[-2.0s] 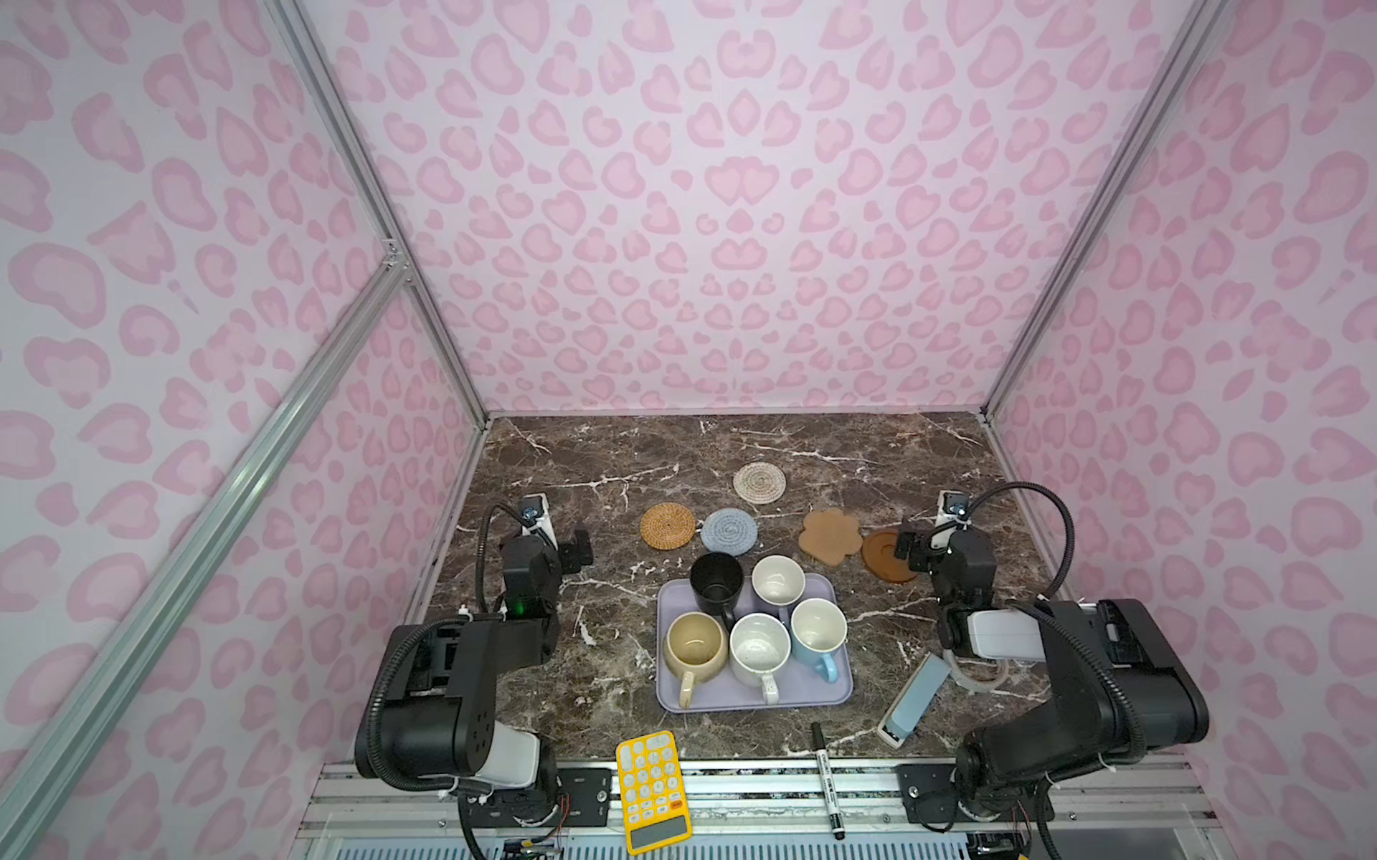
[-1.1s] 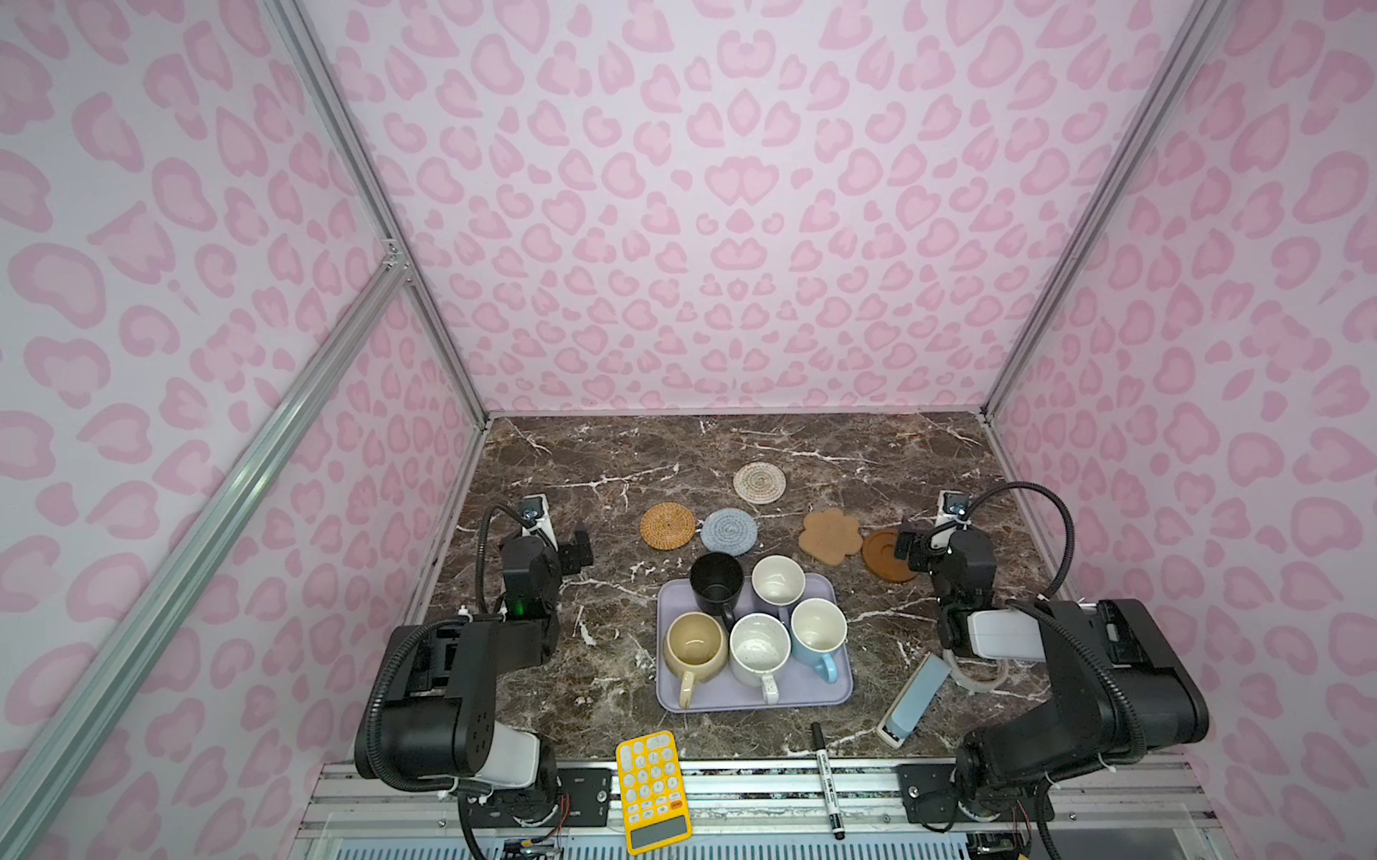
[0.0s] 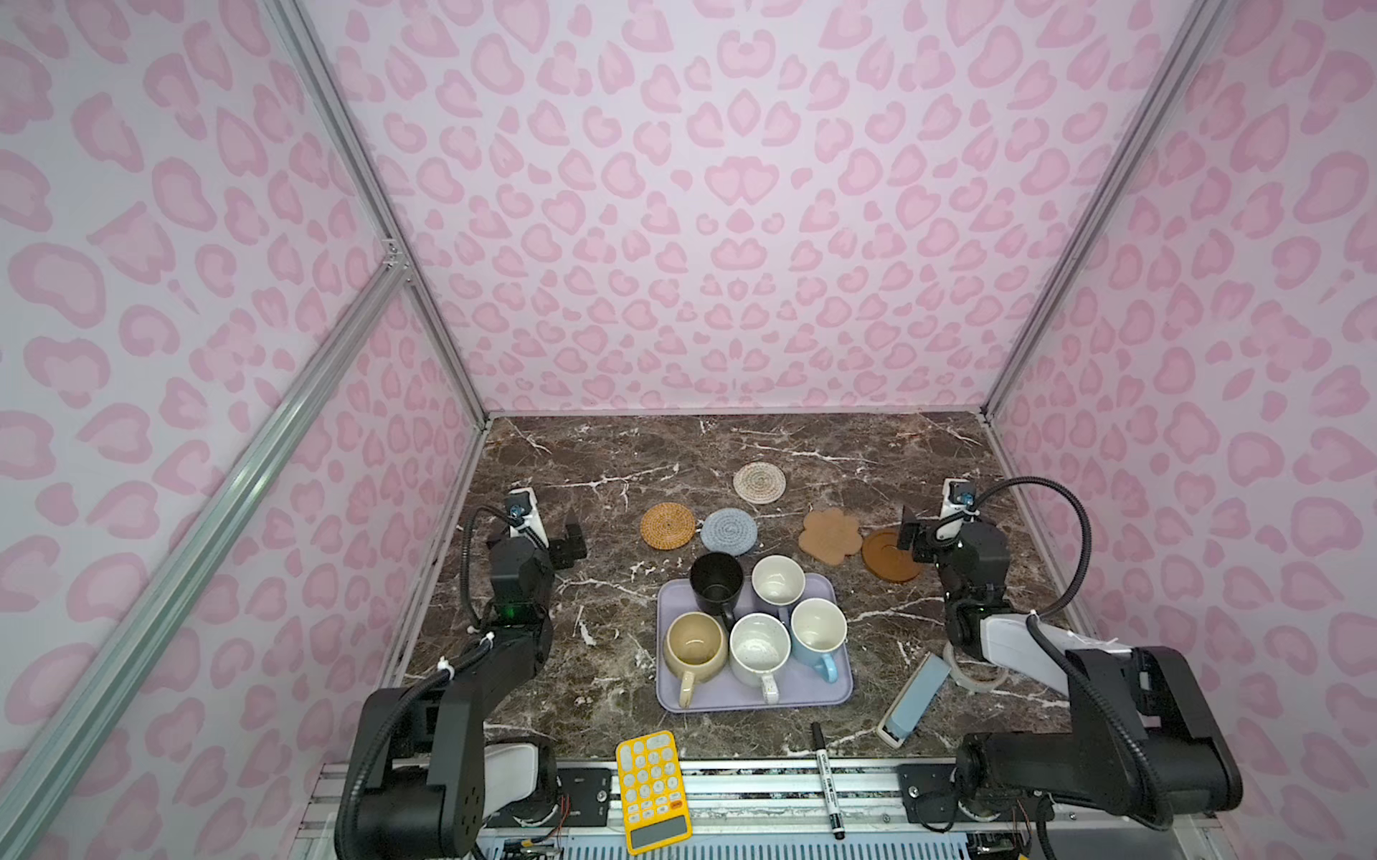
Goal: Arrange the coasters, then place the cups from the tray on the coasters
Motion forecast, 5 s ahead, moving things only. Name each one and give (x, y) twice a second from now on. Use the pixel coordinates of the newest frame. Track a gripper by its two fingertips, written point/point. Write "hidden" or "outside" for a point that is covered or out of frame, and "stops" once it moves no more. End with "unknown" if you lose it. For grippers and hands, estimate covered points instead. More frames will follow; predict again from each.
robot's left gripper: (517, 517)/(570, 509) (518, 493)/(564, 476) (595, 488)/(641, 474) (628, 502)/(673, 494) (638, 514)/(676, 510) (627, 516)/(662, 512) (613, 508)/(646, 502) (615, 493)/(653, 487) (671, 485)/(711, 490) (700, 508)/(736, 519) (701, 513)/(734, 525)
robot's right gripper: (905, 508)/(963, 511) (919, 493)/(973, 507) (843, 486)/(895, 483) (782, 498)/(832, 487) (779, 506)/(828, 494) (779, 508)/(829, 497) (782, 507)/(832, 497) (784, 505)/(834, 496) (799, 497)/(850, 490) (796, 511)/(845, 503) (808, 516)/(857, 509)

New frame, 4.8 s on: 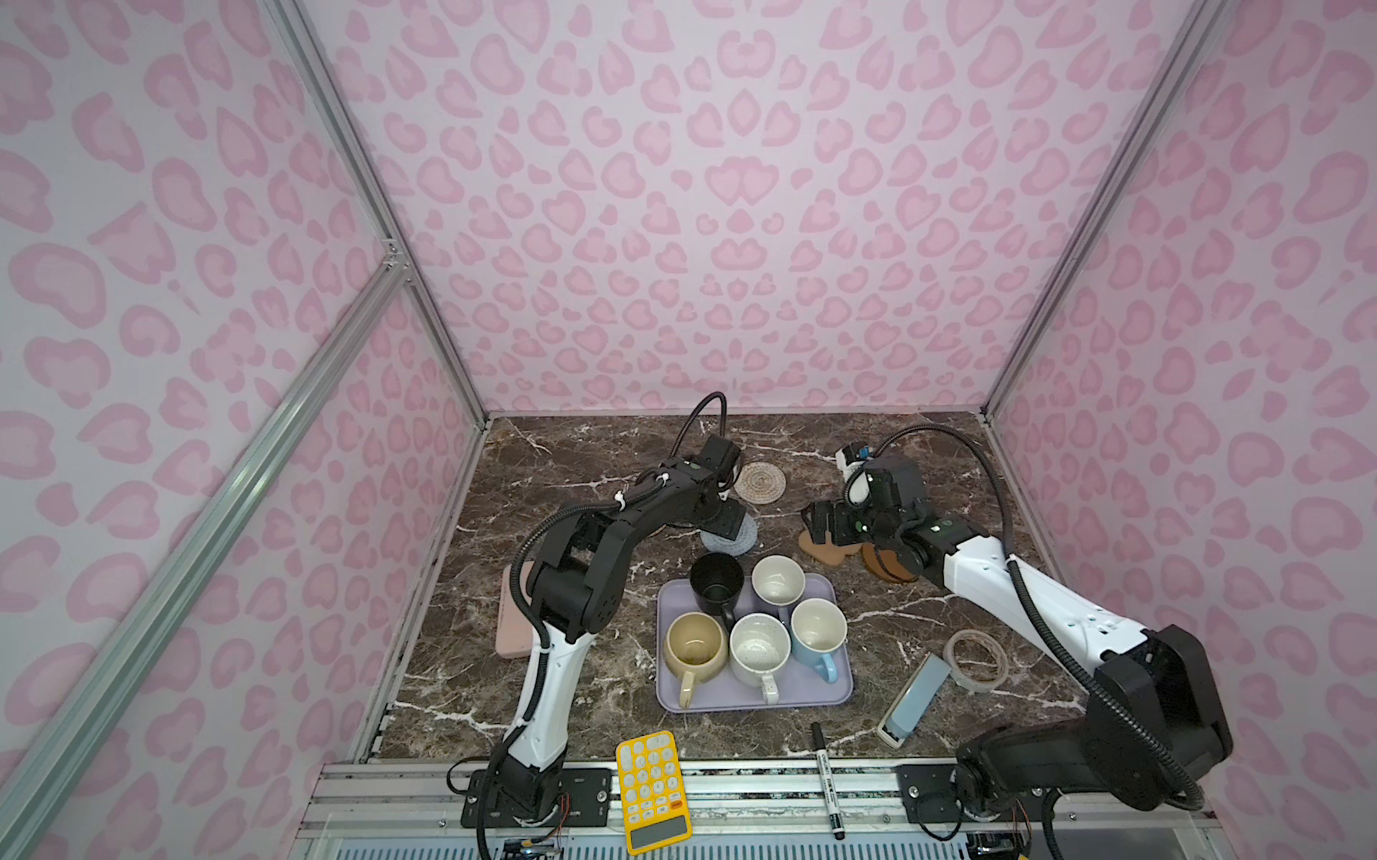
blue-gray round coaster: (729, 531) (715, 521) (703, 512) stops
beige round coaster: (760, 482) (760, 482) (760, 482) (760, 482) (760, 482) (760, 482) (760, 482) (760, 482) (755, 486) (755, 499) (755, 512)
robot's left gripper: (703, 512)/(737, 524) (691, 506)/(720, 513) (673, 498)/(704, 503) (673, 495)/(705, 499) (682, 470)/(720, 473) (722, 470)/(755, 472) (707, 466)/(743, 463) (689, 465)/(731, 459) (674, 480)/(716, 472) (671, 489)/(713, 482) (678, 496)/(720, 490)
robot's right gripper: (803, 513)/(852, 506) (808, 514)/(858, 508) (807, 512)/(856, 507) (806, 511)/(855, 506) (803, 503)/(851, 498) (796, 496)/(840, 492) (771, 469)/(800, 466) (751, 474)/(771, 471) (745, 496)/(760, 491) (748, 513)/(763, 508) (746, 522)/(761, 517)

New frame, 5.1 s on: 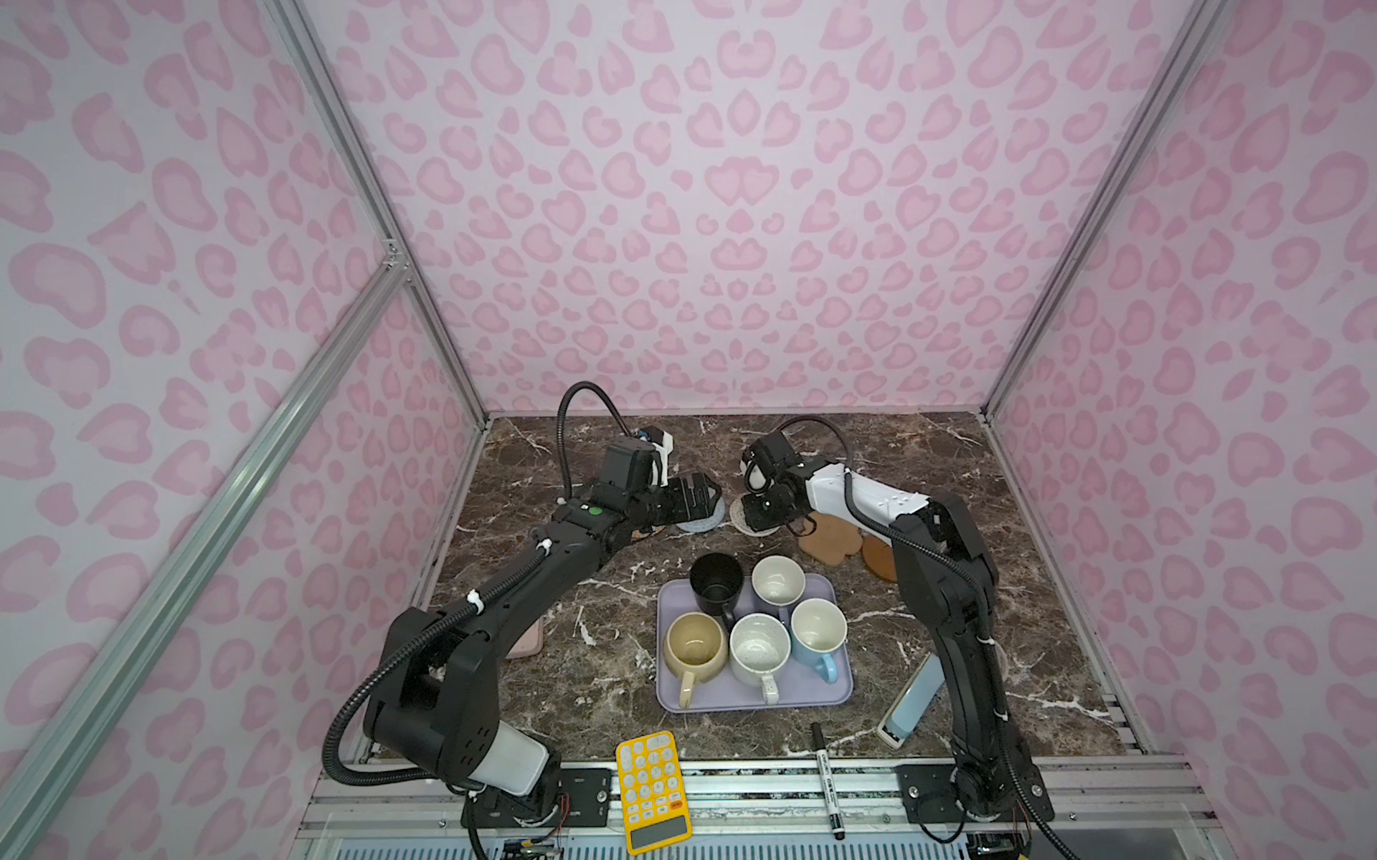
paw-shaped cork coaster: (830, 535) (830, 535) (830, 535) (829, 534) (822, 526) (815, 517) stops
robot's left gripper: (679, 496)/(721, 489) (676, 490)/(718, 484) (683, 511)/(725, 505) (695, 512)/(738, 508) (696, 509)/(741, 501) (694, 504)/(739, 496) (687, 500)/(734, 492) (680, 507)/(726, 499) (674, 514)/(720, 506) (675, 516)/(721, 508) (707, 497)/(752, 498)
robot's right gripper: (746, 522)/(761, 518) (749, 495)/(778, 487) (790, 534)/(840, 527) (815, 547)/(857, 552) (812, 545)/(850, 553) (804, 517)/(842, 524) (802, 507)/(839, 512) (787, 504)/(825, 503) (790, 514)/(826, 512) (783, 496)/(822, 493) (810, 494)/(864, 492)

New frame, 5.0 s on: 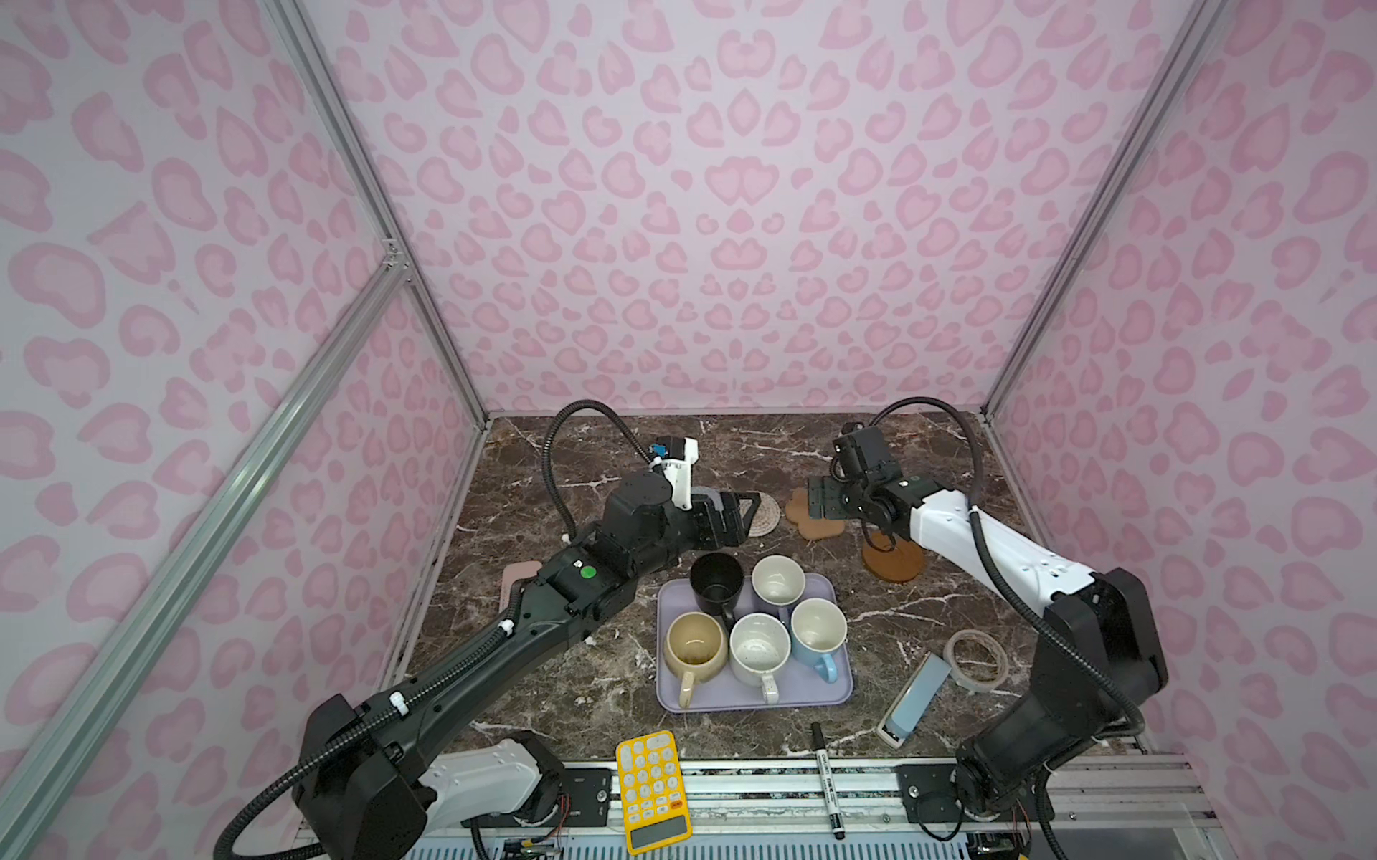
brown round wooden coaster: (893, 555) (893, 555) (893, 555) (893, 555) (886, 537) (877, 524) stops
robot's left gripper: (711, 497)/(756, 498) (764, 510)/(810, 518) (781, 522)/(827, 531) (777, 525)/(824, 533) (768, 520)/(816, 527) (761, 516)/(809, 521) (752, 510)/(800, 514) (673, 509)/(726, 509) (657, 538)/(706, 533) (686, 599)/(735, 585) (715, 600)/(743, 591)
robot's right gripper: (814, 495)/(868, 494) (880, 529)/(926, 541) (894, 551)/(932, 561) (892, 552)/(924, 561) (884, 531)/(913, 539) (877, 517)/(904, 524) (873, 504)/(907, 512) (851, 491)/(905, 491) (828, 541)/(878, 526) (791, 567)/(830, 543) (784, 577)/(822, 551)

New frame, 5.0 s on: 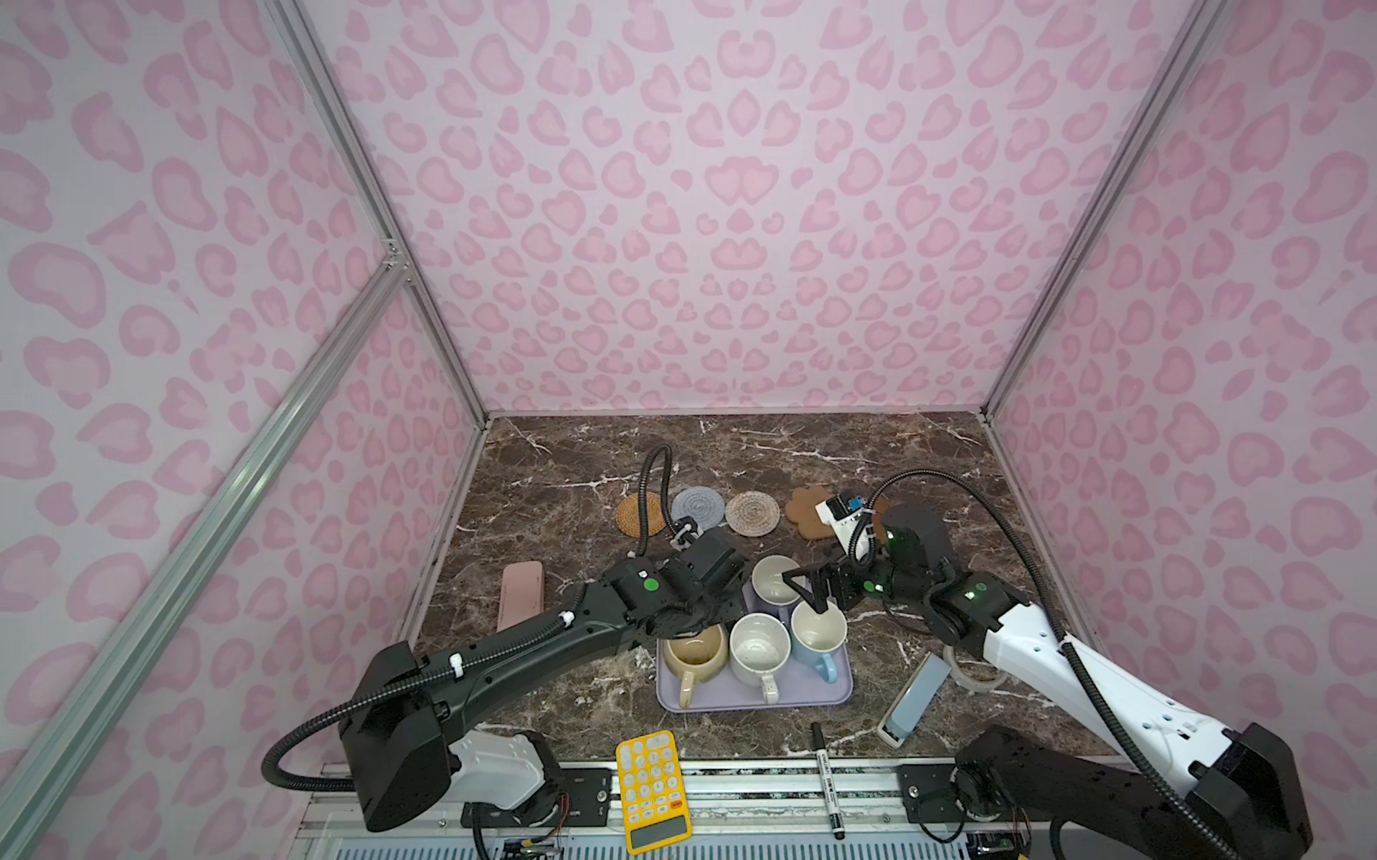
robot's left gripper: (713, 601)/(743, 591) (729, 602)/(752, 595) (724, 609)/(746, 603) (723, 607)/(743, 602) (725, 607)/(739, 604) (730, 607)/(735, 606) (721, 595)/(728, 594) (702, 559)/(709, 558) (658, 516)/(665, 516) (641, 517)/(647, 517) (638, 511)/(644, 510)
robot's right gripper: (784, 577)/(821, 552) (786, 572)/(826, 548) (789, 571)/(829, 547) (789, 570)/(830, 546) (793, 567)/(835, 544) (798, 564)/(842, 542) (795, 565)/(838, 544) (770, 559)/(811, 537) (722, 525)/(764, 510) (701, 520)/(742, 508) (694, 522)/(735, 510)

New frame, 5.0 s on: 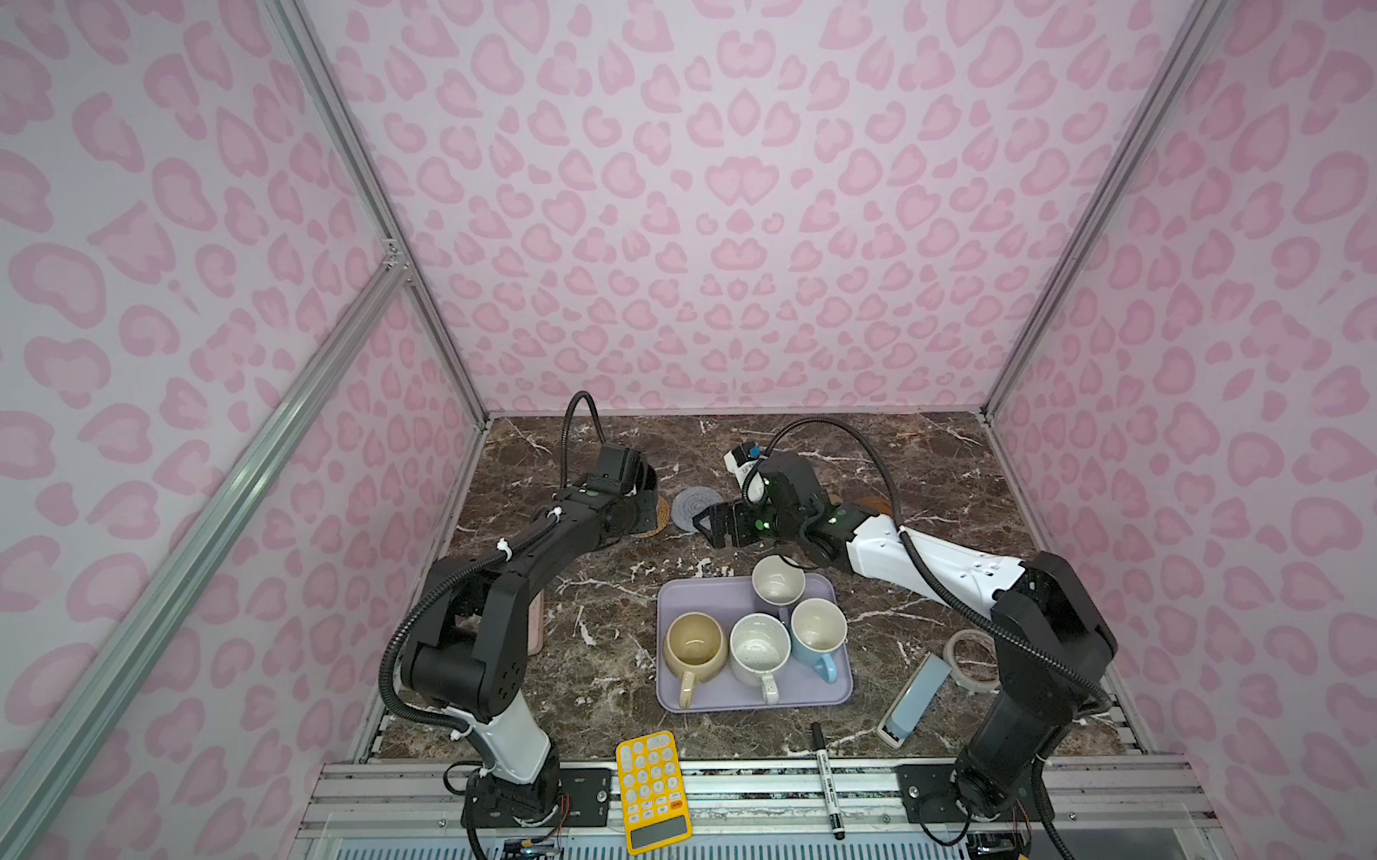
lavender mug with white inside: (779, 585) (779, 585) (779, 585) (779, 585) (779, 585) (779, 585) (778, 583) (775, 578) (775, 572) (772, 570) (769, 555)
robot's left gripper: (639, 511)/(644, 510) (640, 512)/(645, 511) (635, 513)/(650, 510) (612, 508)/(659, 499) (612, 512)/(660, 501) (650, 560)/(694, 556) (670, 570)/(714, 567) (676, 569)/(720, 566) stops
robot's right gripper: (694, 521)/(735, 509) (698, 519)/(739, 508) (700, 521)/(741, 510) (710, 524)/(753, 511) (759, 564)/(808, 544) (773, 605)/(811, 588) (773, 610)/(805, 594) (780, 606)/(802, 596) (787, 599)/(798, 593) (791, 597)/(797, 594) (790, 583)/(796, 580)

